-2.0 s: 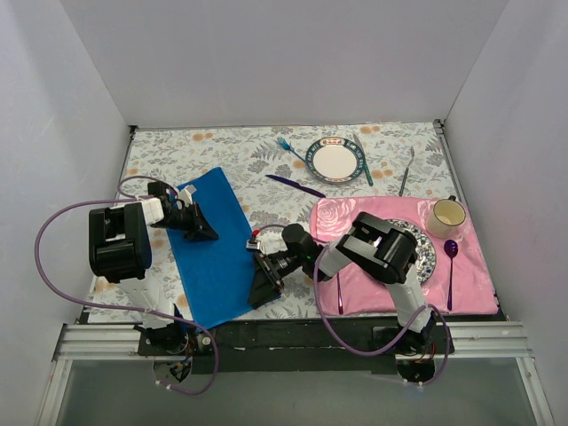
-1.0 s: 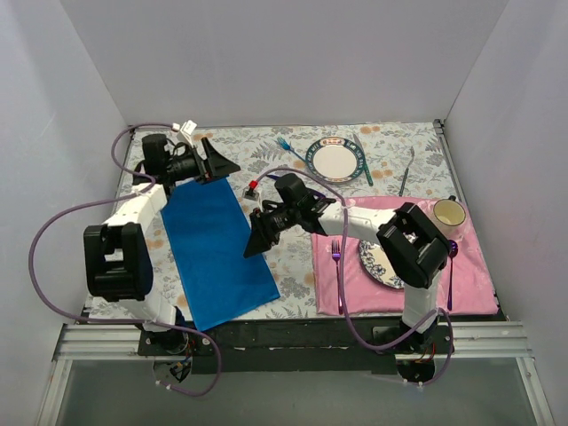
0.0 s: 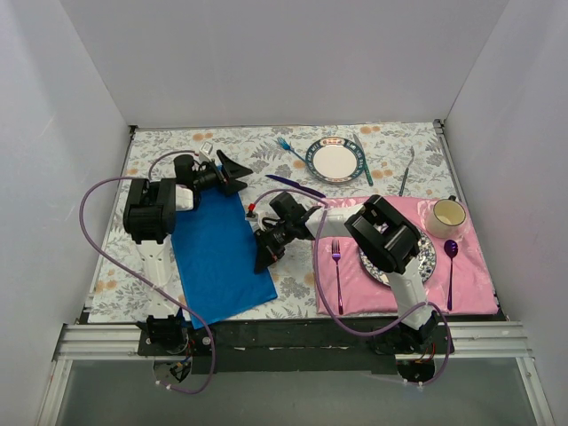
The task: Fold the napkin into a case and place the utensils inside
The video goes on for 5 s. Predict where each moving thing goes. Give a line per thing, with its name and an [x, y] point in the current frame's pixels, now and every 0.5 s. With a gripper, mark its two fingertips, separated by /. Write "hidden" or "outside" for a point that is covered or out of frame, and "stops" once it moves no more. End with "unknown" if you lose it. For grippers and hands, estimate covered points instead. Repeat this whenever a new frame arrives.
robot's left gripper: [247, 184]/[252, 171] [250, 170]/[251, 156] [251, 169]/[251, 155] [251, 163]/[251, 150] [252, 160]/[252, 149] [197, 137]/[208, 128] [199, 198]/[211, 196] [181, 183]/[192, 180] [165, 179]/[175, 177] [164, 183]/[173, 182] [169, 184]/[175, 183]
robot's right gripper: [255, 271]/[255, 271] [255, 273]/[255, 273] [255, 273]/[255, 273] [254, 273]/[254, 273] [253, 273]/[253, 273] [248, 262]/[249, 261] [228, 218]/[228, 218] [242, 242]/[242, 242] [237, 236]/[237, 236] [240, 239]/[240, 239] [243, 240]/[243, 240]

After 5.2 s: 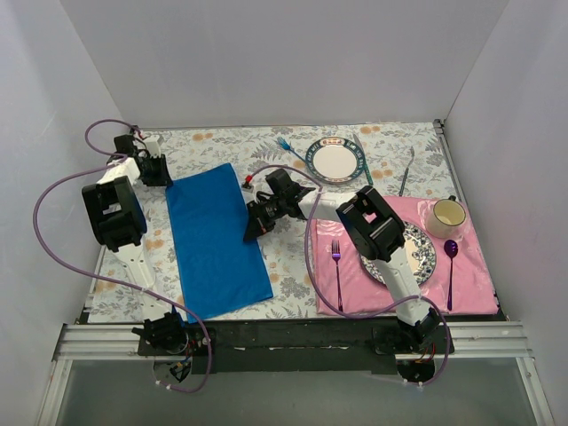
blue napkin: [217, 243] [218, 243] [218, 248] [220, 264] [222, 270] [223, 242] [219, 225] [221, 235] [224, 244] [224, 238] [224, 233]
robot's left gripper: [170, 184]/[174, 184] [177, 182]/[178, 182] [187, 192]/[188, 192] [208, 252]/[208, 253] [208, 273]/[209, 274] [211, 239]/[212, 239] [207, 223]/[208, 223] [218, 227]/[219, 228] [220, 250]/[221, 251] [220, 241]/[221, 241] [220, 240]/[221, 240]
robot's right gripper: [244, 240]/[244, 240] [244, 233]/[244, 233] [253, 216]/[253, 216] [272, 217]/[272, 217] [261, 254]/[261, 254] [263, 203]/[263, 203] [269, 232]/[269, 232] [269, 232]/[269, 232] [270, 234]/[270, 234] [266, 226]/[266, 226] [266, 242]/[266, 242]

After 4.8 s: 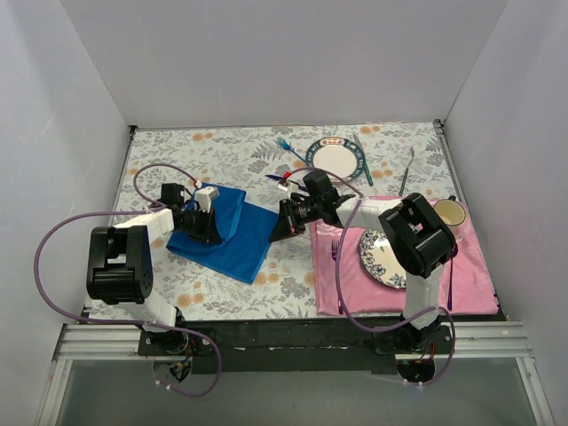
robot's left gripper: [220, 240]/[221, 241] [220, 240]/[221, 240] [220, 240]/[221, 240] [220, 240]/[221, 240] [220, 240]/[221, 240] [233, 230]/[233, 231] [243, 246]/[244, 247] [240, 253]/[241, 254] [240, 253]/[241, 254] [244, 254]/[245, 255] [248, 256]/[249, 257]
robot's right gripper: [269, 240]/[269, 240] [268, 244]/[268, 244] [265, 246]/[265, 246] [264, 246]/[264, 246] [262, 250]/[262, 250] [260, 249]/[260, 249] [260, 249]/[260, 249] [263, 249]/[263, 249] [269, 249]/[269, 249] stops

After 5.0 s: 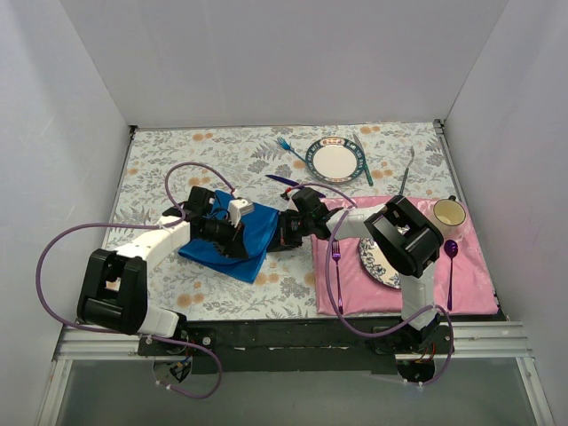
blue napkin: [231, 236] [231, 236] [231, 236] [232, 236] [234, 237] [234, 238] [240, 235] stops
robot's left gripper: [248, 256]/[249, 257] [250, 259]/[251, 260] [249, 261]/[253, 267] [237, 244]/[243, 249] [215, 240]/[224, 243] [213, 248]/[222, 250] [219, 225]/[227, 227] [218, 222]/[226, 231] [218, 256]/[221, 266] [215, 261]/[217, 273] [215, 264]/[215, 275]
robot's right gripper: [268, 250]/[268, 250] [268, 250]/[268, 250] [268, 250]/[268, 250] [273, 250]/[273, 250] [252, 200]/[255, 197] [267, 229]/[268, 227] [266, 256]/[268, 254] [281, 234]/[286, 230] [285, 245]/[292, 244] [284, 246]/[291, 246] [284, 249]/[289, 249]

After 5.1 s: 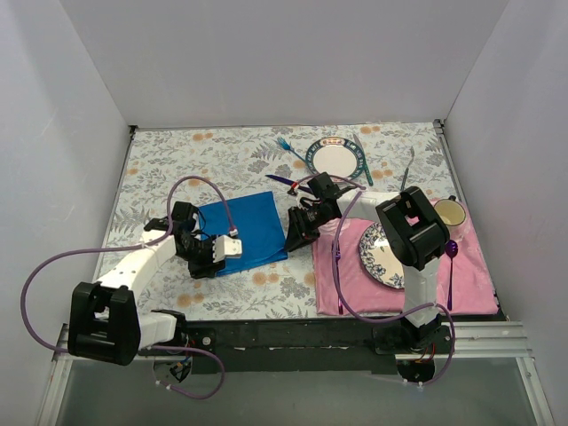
robot's left gripper: [214, 265]/[215, 276] [214, 265]/[214, 274] [214, 268]/[213, 273] [214, 269]/[214, 270] [212, 261]/[212, 262] [211, 262]/[211, 263] [210, 258]/[210, 260] [208, 264]/[208, 265] [211, 255]/[217, 271] [224, 250]/[230, 258] [222, 263]/[225, 268]
robot's right gripper: [285, 249]/[288, 249] [285, 250]/[288, 250] [285, 250]/[287, 250] [286, 250]/[286, 250] [284, 249]/[284, 249] [283, 251]/[283, 251] [282, 252]/[282, 252] [279, 256]/[279, 256] [281, 263]/[281, 263] [279, 261]/[283, 261] [272, 219]/[277, 219]

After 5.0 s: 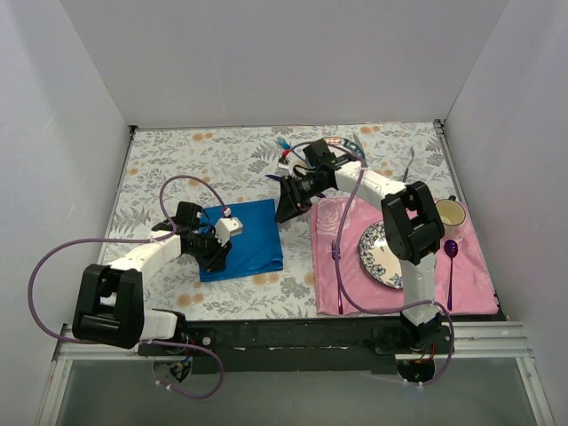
robot's left gripper: [221, 263]/[225, 268] [221, 262]/[225, 268] [228, 250]/[236, 262] [257, 238]/[263, 250] [274, 244]/[278, 254] [276, 247]/[278, 252] [276, 249]/[277, 252] [275, 250]/[276, 251] [275, 250]/[276, 251] [276, 252]/[276, 254] [276, 247]/[279, 255]
robot's right gripper: [274, 222]/[278, 222] [261, 214]/[266, 215] [256, 206]/[260, 206] [281, 216]/[284, 217] [294, 245]/[297, 246] [285, 250]/[289, 251] [284, 251]/[288, 252] [284, 253]/[288, 254] [284, 254]/[287, 255] stops

